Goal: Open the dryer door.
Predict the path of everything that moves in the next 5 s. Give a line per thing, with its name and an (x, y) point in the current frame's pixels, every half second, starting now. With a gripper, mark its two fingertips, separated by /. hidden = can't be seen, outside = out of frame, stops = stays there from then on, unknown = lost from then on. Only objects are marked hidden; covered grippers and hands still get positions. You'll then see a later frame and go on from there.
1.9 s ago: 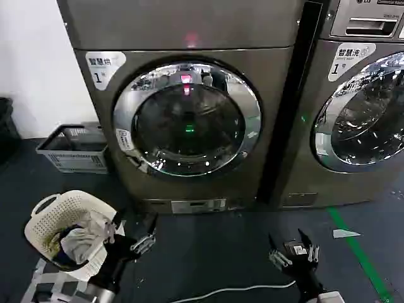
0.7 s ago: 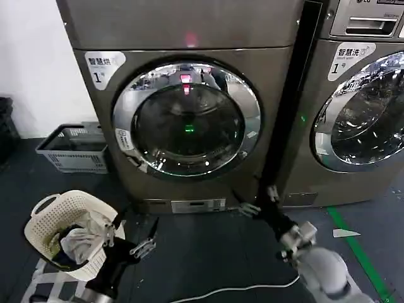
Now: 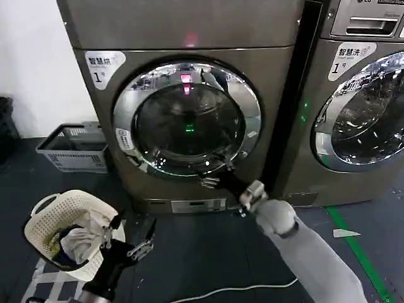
round glass dryer door with chrome rim: (187, 120) (187, 120) (187, 120) (187, 120) (187, 120) (187, 120) (186, 125) (185, 133) (188, 144) (196, 154) (204, 163)
left gripper: (123, 210)/(156, 218) (122, 210)/(155, 218) (119, 209)/(151, 216) (118, 209)/(151, 216) (117, 209)/(149, 216) (116, 209)/(147, 217) (105, 203)/(136, 215) (77, 189)/(106, 201) (72, 182)/(102, 188) (98, 173)/(124, 184) (126, 166)/(148, 182)
right gripper: (196, 170)/(214, 153) (172, 165)/(189, 149) (153, 160)/(170, 144) (141, 155)/(156, 140) (131, 153)/(145, 139) (124, 151)/(138, 139) (118, 176)/(133, 154) (123, 197)/(135, 165) (149, 209)/(148, 179) (191, 213)/(189, 181) (244, 216)/(244, 184)

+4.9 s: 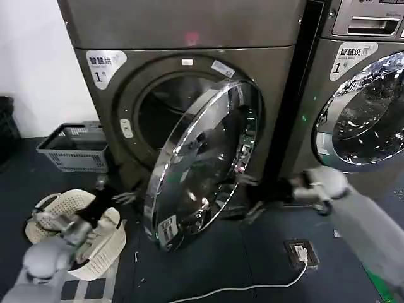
round glass dryer door with chrome rim: (203, 162) (207, 166) (240, 179) (314, 171) (333, 146) (334, 147) (334, 151) stops
left gripper: (120, 165)/(143, 181) (152, 168)/(171, 186) (210, 153)/(226, 178) (261, 151)/(280, 185) (293, 151)/(311, 180) (299, 156)/(310, 184) (267, 159)/(276, 178) (205, 164)/(215, 175) (136, 184)/(149, 191) (95, 207)/(114, 202) (84, 217)/(101, 207)
right gripper: (225, 216)/(222, 183) (320, 215)/(334, 186) outside outside outside outside outside outside outside outside outside

